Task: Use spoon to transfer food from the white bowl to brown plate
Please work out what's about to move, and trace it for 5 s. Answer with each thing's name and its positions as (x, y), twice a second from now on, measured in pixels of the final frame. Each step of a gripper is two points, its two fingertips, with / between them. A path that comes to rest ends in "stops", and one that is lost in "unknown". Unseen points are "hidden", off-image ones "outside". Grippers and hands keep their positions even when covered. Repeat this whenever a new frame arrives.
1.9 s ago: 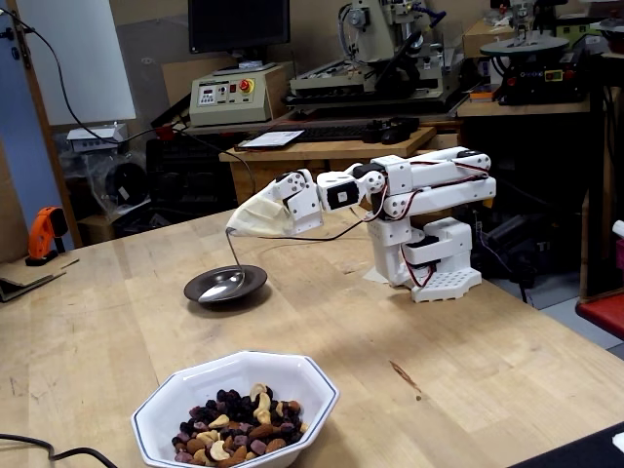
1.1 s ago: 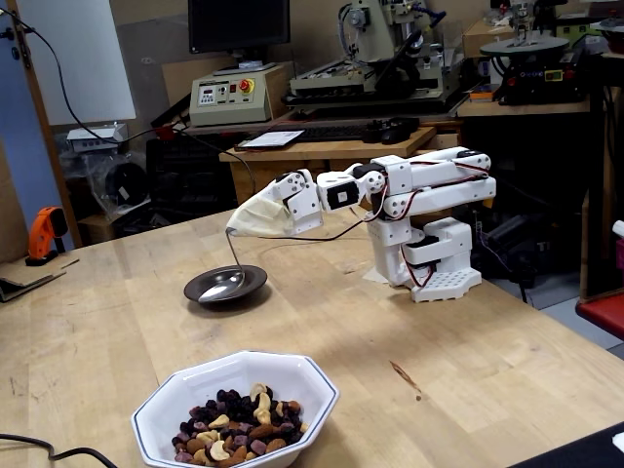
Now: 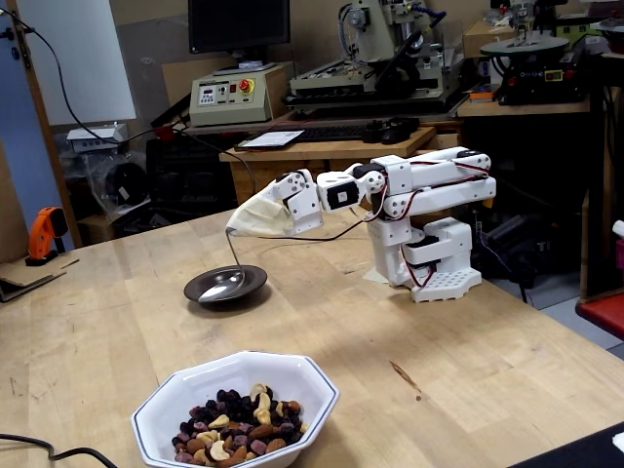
bent metal spoon: (227, 276) (227, 276) (222, 268) (215, 260) (209, 253) (202, 245) (213, 275) (223, 306) (234, 336) (211, 320) (188, 303)
robot gripper: (228, 228)/(231, 234) (228, 228)/(231, 234) (225, 219)/(228, 226) (219, 211)/(222, 218) (213, 203)/(216, 210) (207, 195)/(210, 202) (220, 226)/(224, 233) (233, 256)/(238, 264) (247, 287)/(252, 294) (226, 273)/(231, 280) (206, 258)/(210, 265)

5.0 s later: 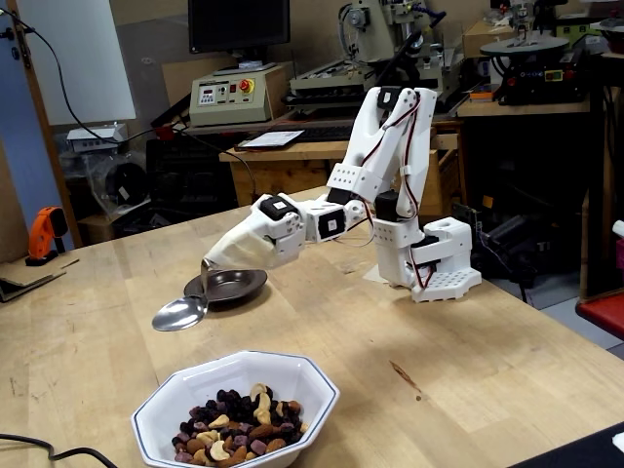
bent metal spoon: (188, 303) (226, 333) (263, 363) (254, 362) (245, 361) (232, 377) (218, 388) (210, 391) (213, 384) (218, 381) (237, 390)
robot gripper: (206, 258)/(210, 265) (243, 284)/(248, 290) (281, 309)/(286, 315) (268, 307)/(273, 313) (256, 304)/(261, 312) (242, 320)/(247, 328) (233, 332)/(238, 340) (230, 338)/(235, 345) (243, 338)/(247, 344) (257, 345)/(260, 350) (279, 355)/(282, 361)

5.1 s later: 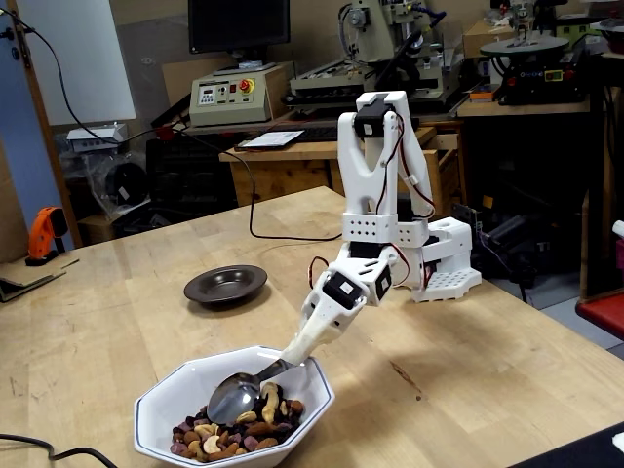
bent metal spoon: (242, 392) (242, 392) (240, 392) (230, 390) (220, 389) (214, 389) (222, 394) (223, 397) (226, 401) (231, 403) (233, 403)
robot gripper: (284, 358)/(287, 364) (277, 354)/(281, 360) (277, 355)/(281, 361) (266, 350)/(270, 356) (254, 346)/(258, 352) (246, 343)/(250, 349) (254, 350)/(258, 356) (262, 357)/(266, 363) (257, 355)/(262, 362) (251, 348)/(256, 356) (252, 349)/(257, 357)

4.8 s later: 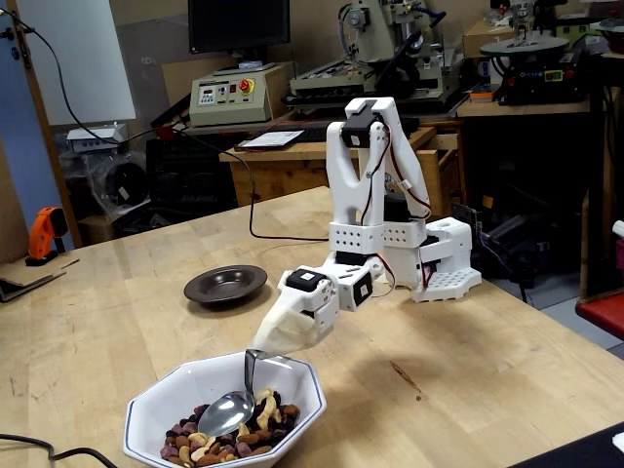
bent metal spoon: (233, 403) (232, 405) (232, 406) (237, 408) (250, 409) (259, 409) (249, 402) (239, 395) (195, 340) (162, 325) (137, 302)
portion of nuts and dried fruit: (251, 427) (251, 427) (252, 427) (253, 427) (256, 428) (255, 426) (242, 418) (229, 410) (183, 355) (149, 339) (126, 315)
dark dried berry: (234, 438) (235, 438) (235, 439) (238, 438) (242, 437) (243, 434) (231, 424) (220, 414) (172, 355) (139, 339) (117, 313)
robot gripper: (251, 347)/(255, 355) (253, 352)/(258, 359) (256, 356)/(261, 363) (258, 358)/(263, 365) (259, 356)/(263, 363) (258, 351)/(263, 359) (250, 339)/(255, 347) (242, 327)/(247, 334) (208, 275)/(212, 284) (174, 267)/(177, 275) (149, 252)/(151, 259)

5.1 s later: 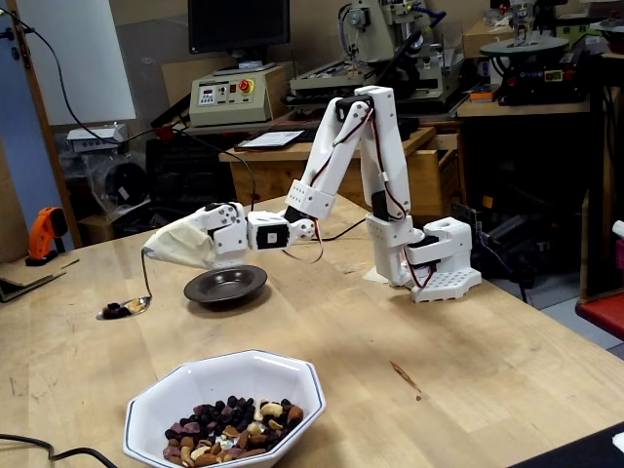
bent metal spoon: (133, 296) (154, 278) (174, 260) (194, 245) (207, 242) (217, 238) (221, 233) (216, 232) (208, 236) stops
portion of nuts and dried fruit: (122, 309) (144, 290) (166, 271) (186, 255) (201, 252) (212, 247) (216, 239) (217, 256) (223, 285) (231, 285) (231, 285)
dark dried berry: (113, 307) (136, 288) (158, 269) (180, 253) (195, 250) (207, 245) (209, 241) (202, 260) (168, 313) (142, 338) (142, 338)
robot gripper: (144, 248)/(146, 255) (164, 233)/(166, 240) (184, 218)/(185, 225) (202, 205)/(203, 212) (213, 204)/(214, 211) (220, 202)/(221, 209) (221, 202)/(222, 208) (217, 205)/(218, 211) (212, 210)/(213, 215) stops

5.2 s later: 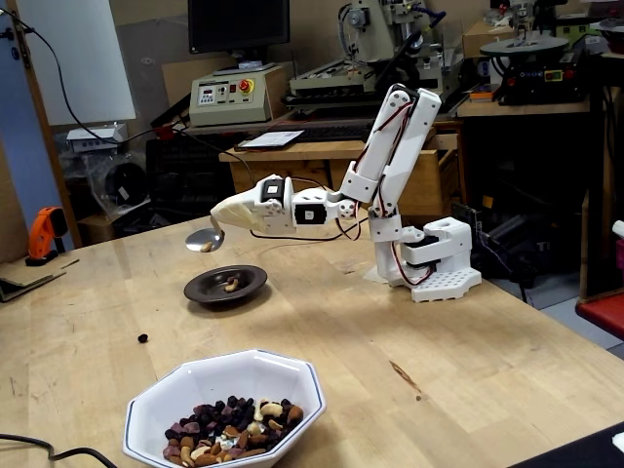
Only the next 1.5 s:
bent metal spoon: (208, 236) (208, 231) (208, 223) (208, 215)

